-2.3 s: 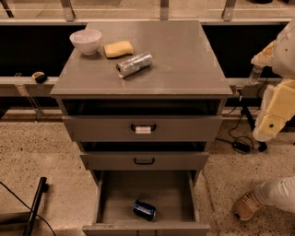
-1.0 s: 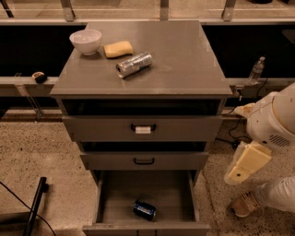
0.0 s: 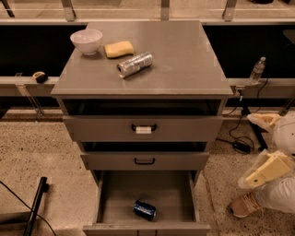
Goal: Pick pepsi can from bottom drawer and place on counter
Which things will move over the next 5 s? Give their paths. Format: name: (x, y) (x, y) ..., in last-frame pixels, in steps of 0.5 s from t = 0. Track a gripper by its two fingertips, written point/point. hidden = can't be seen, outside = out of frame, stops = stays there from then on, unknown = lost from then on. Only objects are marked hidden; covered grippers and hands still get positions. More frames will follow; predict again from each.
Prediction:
robot gripper: (248, 117)/(241, 184) (236, 116)/(235, 182) (230, 115)/(232, 181) (225, 116)/(228, 181) (214, 120)/(218, 183) (181, 146)/(183, 204) (172, 151)/(170, 206) (168, 153)/(161, 205) (164, 154)/(153, 204) (161, 157)/(146, 204) (159, 162)/(145, 207)

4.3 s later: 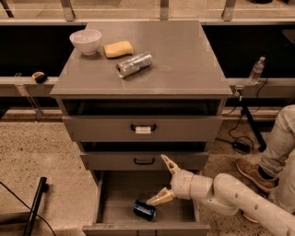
robot gripper: (162, 155)/(147, 203) (160, 160)/(145, 206) (161, 166)/(148, 210) (164, 173)/(152, 214) (163, 176)/(151, 216) (160, 178)/(147, 217) (157, 180)/(144, 217) (156, 183)/(142, 217) (155, 187)/(142, 218) (153, 191)/(142, 218) (151, 195)/(142, 217)

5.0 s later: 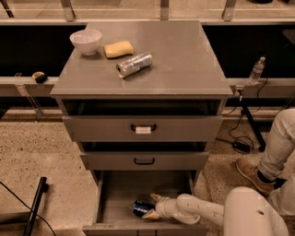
blue pepsi can: (144, 210) (145, 209) (147, 205) (151, 200) (154, 195) (164, 192) (167, 188) (169, 181) (172, 168) (171, 146) (168, 109)
robot gripper: (151, 195)/(142, 217) (148, 198)/(142, 215) (150, 196)/(145, 212) (153, 191)/(148, 208) (157, 187)/(152, 203) (166, 183)/(162, 202) (169, 178)/(165, 198) (170, 170)/(167, 191) (174, 155)/(172, 180) (171, 132)/(171, 159) (167, 93)/(168, 123)

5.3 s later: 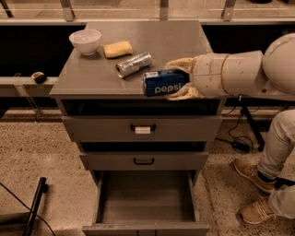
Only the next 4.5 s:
blue pepsi can: (166, 83) (166, 78) (168, 62) (174, 61) (181, 68) (178, 69) (176, 70) (173, 73) (172, 74) (171, 76)
robot gripper: (165, 66)/(167, 98) (164, 62)/(168, 93) (165, 47)/(169, 76) (174, 47)/(173, 73) (184, 54)/(180, 77) (182, 57)/(176, 78) (179, 59)/(172, 78) (180, 60)/(171, 82) (183, 57)/(171, 88) (187, 54)/(171, 93)

